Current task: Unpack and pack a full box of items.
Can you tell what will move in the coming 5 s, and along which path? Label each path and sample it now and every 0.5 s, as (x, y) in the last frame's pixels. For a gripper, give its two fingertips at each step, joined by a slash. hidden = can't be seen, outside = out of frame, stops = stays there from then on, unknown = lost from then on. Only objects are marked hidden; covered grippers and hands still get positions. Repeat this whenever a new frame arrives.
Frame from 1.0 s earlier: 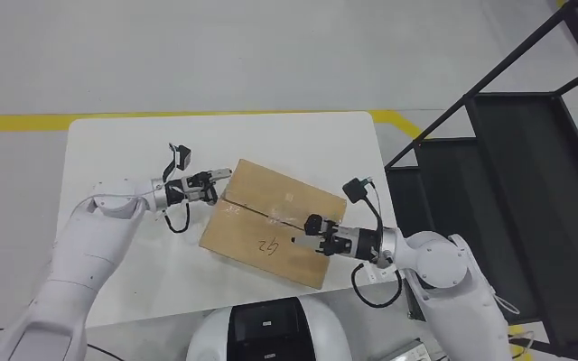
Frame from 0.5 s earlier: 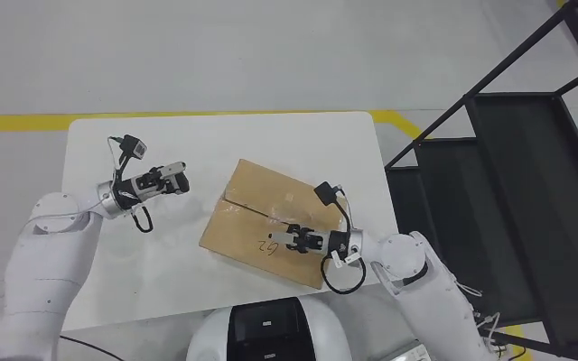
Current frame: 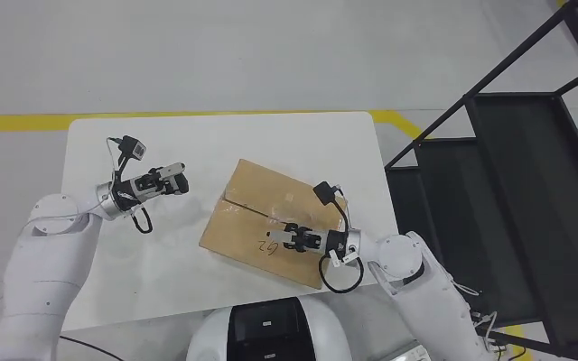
robot's left gripper: (190, 179)/(181, 166) (190, 179)/(181, 166) (190, 179)/(181, 166) (190, 179)/(181, 166) (190, 179)/(181, 166) (190, 179)/(181, 166) (190, 179)/(181, 166) (217, 187)/(213, 183) (237, 188)/(238, 180) (250, 194)/(249, 187) (254, 205)/(253, 198)
robot's right gripper: (269, 235)/(284, 235) (265, 219)/(278, 232) (261, 202)/(277, 214) (232, 208)/(256, 215) (216, 197)/(244, 205) (201, 191)/(231, 201) (196, 188)/(227, 200) (236, 204)/(256, 216) (250, 207)/(270, 218) (270, 206)/(288, 219) (284, 210)/(298, 224)

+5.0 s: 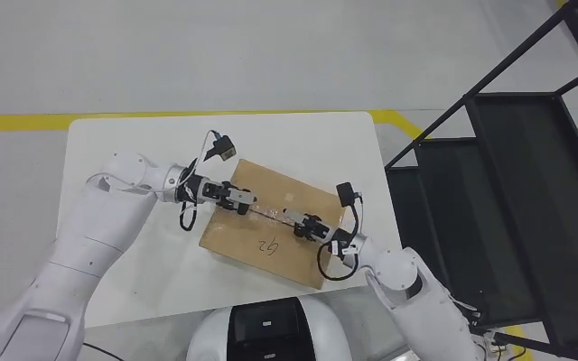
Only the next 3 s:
robot's left gripper: (254, 205)/(253, 198) (247, 204)/(252, 192) (237, 195)/(240, 183) (221, 197)/(217, 185) (217, 192)/(211, 179) (173, 163)/(139, 158) (160, 163)/(115, 158)
robot's right gripper: (284, 210)/(298, 224) (301, 210)/(311, 227) (323, 214)/(332, 230) (334, 213)/(340, 230) (337, 211)/(337, 228) (407, 184)/(383, 201) (411, 179)/(386, 197)

